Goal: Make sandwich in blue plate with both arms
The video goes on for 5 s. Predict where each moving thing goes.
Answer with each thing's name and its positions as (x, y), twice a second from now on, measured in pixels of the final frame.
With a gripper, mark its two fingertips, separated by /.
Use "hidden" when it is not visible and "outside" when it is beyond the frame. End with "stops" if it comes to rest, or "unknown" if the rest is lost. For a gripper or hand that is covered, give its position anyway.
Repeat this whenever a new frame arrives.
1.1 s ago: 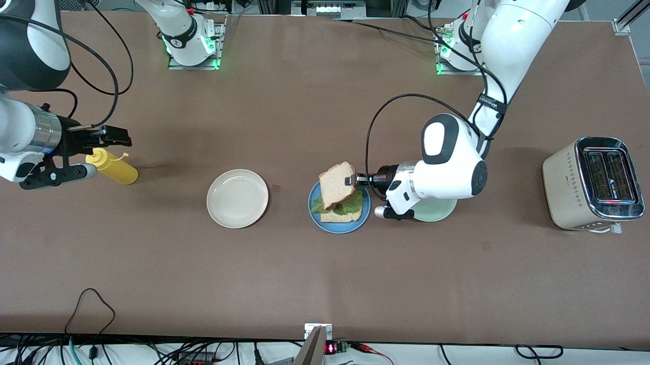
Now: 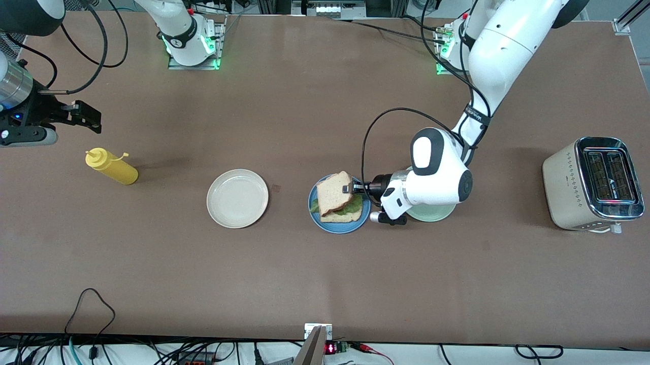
robot's left gripper: (343, 190)/(345, 190) (348, 191)/(351, 192) (348, 191)/(361, 195) (356, 195)/(374, 201) (371, 194)/(389, 199) (389, 196)/(410, 203) (426, 198)/(454, 207) (506, 203)/(540, 206) (537, 168)/(574, 171) (531, 148)/(568, 150) (530, 132)/(567, 133)

